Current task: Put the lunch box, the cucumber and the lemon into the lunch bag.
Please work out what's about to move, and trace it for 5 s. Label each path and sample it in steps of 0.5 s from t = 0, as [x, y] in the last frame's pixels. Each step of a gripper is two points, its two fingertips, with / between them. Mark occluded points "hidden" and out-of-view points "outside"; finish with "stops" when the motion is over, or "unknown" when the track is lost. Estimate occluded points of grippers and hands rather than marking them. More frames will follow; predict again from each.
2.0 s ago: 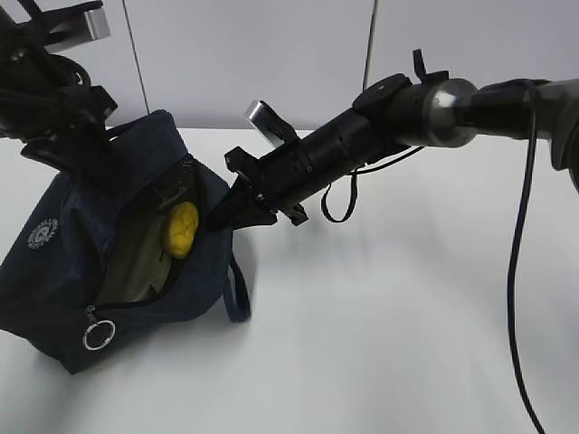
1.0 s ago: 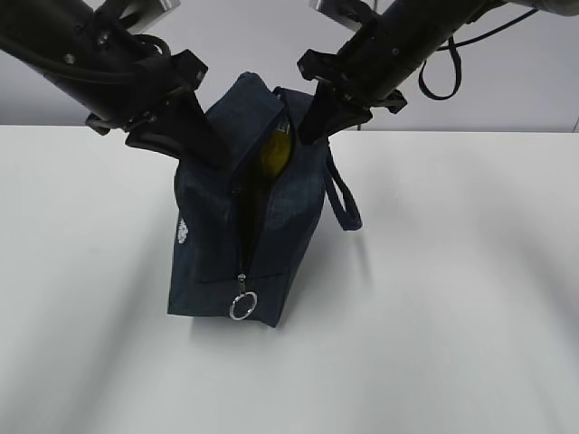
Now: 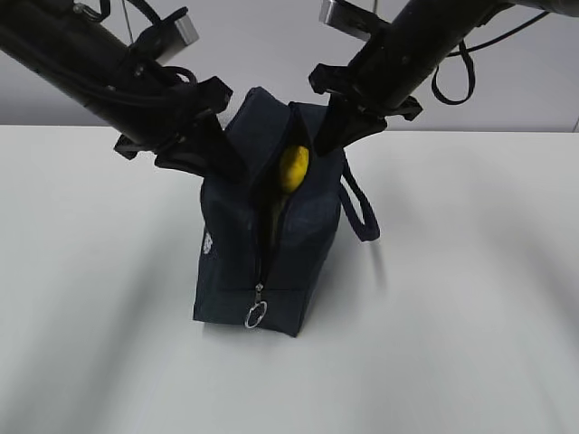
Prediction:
navy lunch bag: [270, 215] [291, 220] [313, 225] [325, 228] stops
pale green lunch box: [271, 226] [294, 228] [317, 230] [329, 231] stops
robot's left gripper: [244, 179]/[246, 179] [293, 197]/[295, 196] [292, 196]/[296, 195] [274, 201]/[305, 193] [223, 130]/[254, 133] [157, 15]/[192, 23] [125, 13]/[161, 23] outside/[125, 7] [71, 8]/[107, 20] outside/[75, 7] outside
robot's right gripper: [320, 149]/[321, 149] [332, 142]/[335, 143] [345, 130]/[356, 130] [335, 119]/[365, 119] [354, 12]/[388, 13] outside outside [434, 179]/[454, 160] [379, 251]/[401, 222] [281, 327]/[309, 296] [286, 331]/[315, 318]

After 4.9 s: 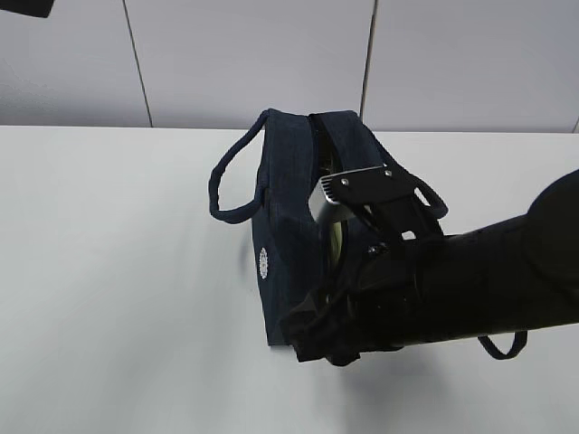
robot's right gripper: [285, 334]/[314, 318] [277, 322]/[307, 317] [283, 321]/[313, 317] [278, 327]/[318, 323] [307, 317]/[345, 319] [312, 332]/[350, 333] [305, 327]/[343, 328] [311, 325]/[335, 326] [324, 325]/[324, 325] [315, 338]/[315, 338] [303, 324]/[303, 324]

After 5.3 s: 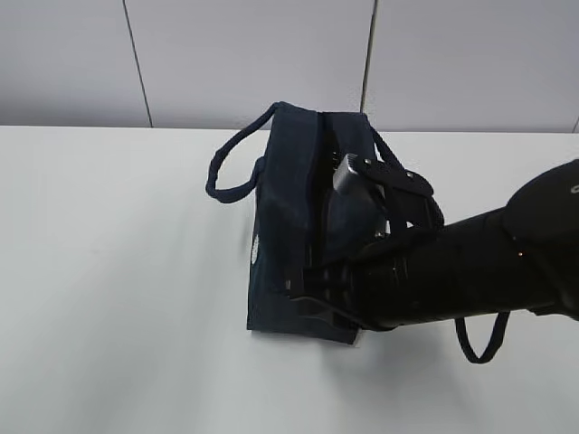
robot's left gripper: outside outside outside outside/[15, 100] [52, 107]/[85, 116] [196, 152]/[222, 157] [228, 201]/[251, 214] [261, 196]/[283, 208] [276, 216]/[296, 228] [292, 218]/[293, 218] [307, 226]/[307, 226]
robot's right gripper: [299, 309]/[299, 309] [298, 288]/[298, 288] [298, 258]/[298, 258] [299, 207]/[299, 207] [318, 183]/[318, 183] [320, 182]/[320, 182] [321, 180]/[321, 180] [321, 180]/[321, 180] [321, 180]/[321, 180] [321, 180]/[321, 180] [320, 158]/[320, 158]

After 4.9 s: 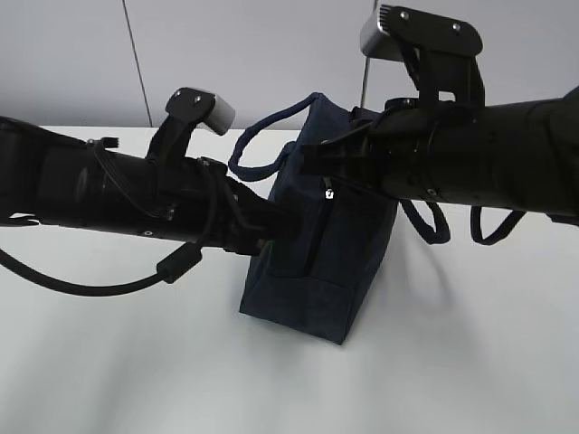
navy lunch bag: [323, 219] [329, 218] [330, 222] [327, 233] [325, 246] [323, 259] [321, 269] [322, 272] [323, 270] stops
robot's left gripper: [305, 225]/[305, 225] [310, 226]/[310, 226] [313, 224]/[313, 224] [299, 279]/[299, 279] [300, 299]/[300, 299] [296, 318]/[296, 318] [292, 337]/[292, 337] [294, 341]/[294, 341] [290, 336]/[308, 348] [252, 250]/[263, 259] [210, 226]/[226, 236]
robot's right gripper: [320, 161]/[320, 161] [347, 148]/[347, 148] [339, 119]/[339, 119] [334, 107]/[334, 107] [334, 106]/[334, 106] [320, 95]/[320, 95] [317, 110]/[317, 110] [311, 113]/[311, 113] [309, 115]/[309, 115] [310, 103]/[310, 103] [309, 104]/[309, 104]

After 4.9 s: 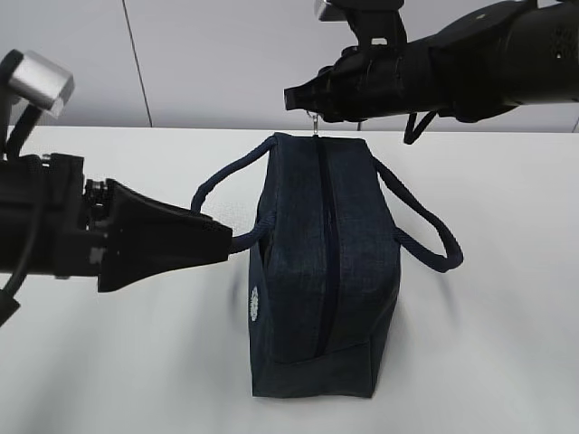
navy lunch bag: [324, 267] [324, 268] [324, 268] [324, 268] [321, 268] [312, 267] [289, 254] [277, 242] [277, 236] [266, 229] [274, 233]
robot's left gripper: [217, 236]/[231, 247] [194, 132]/[217, 135] [227, 157]/[250, 158] [264, 163]/[289, 164] [268, 185]/[292, 185] [279, 189]/[279, 189] [266, 177]/[266, 177] [252, 164]/[252, 164] [266, 160]/[266, 160] [276, 145]/[276, 145] [307, 148]/[307, 148]
robot's right gripper: [309, 104]/[309, 104] [306, 106]/[306, 106] [304, 108]/[304, 108] [304, 108]/[304, 108] [304, 108]/[304, 108] [303, 108]/[303, 108] [305, 91]/[305, 91] [299, 76]/[299, 76] stops

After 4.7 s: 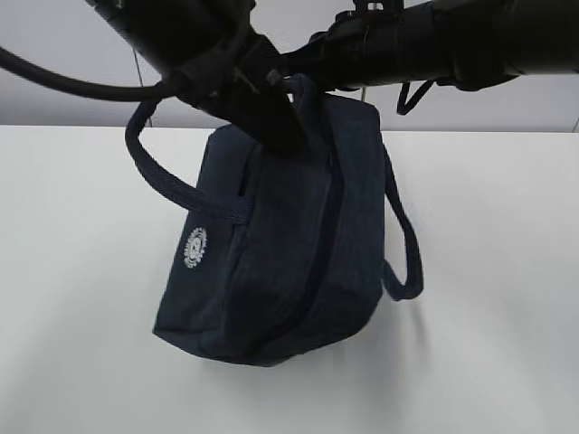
navy lunch bag: [276, 231] [273, 235] [271, 246] [271, 256] [279, 242] [294, 213] [298, 197] [288, 200] stops
robot's left gripper: [299, 152]/[299, 152] [300, 144]/[301, 144] [291, 148]/[291, 148] [282, 164]/[282, 164] [279, 118]/[279, 118] [313, 61]/[313, 61] [285, 104]/[286, 104] [239, 131]/[263, 109] [147, 60]/[176, 56] outside outside
robot's right gripper: [300, 72]/[300, 72] [295, 80]/[295, 80] [293, 78]/[294, 78] [300, 61]/[331, 58] outside outside outside outside outside outside outside

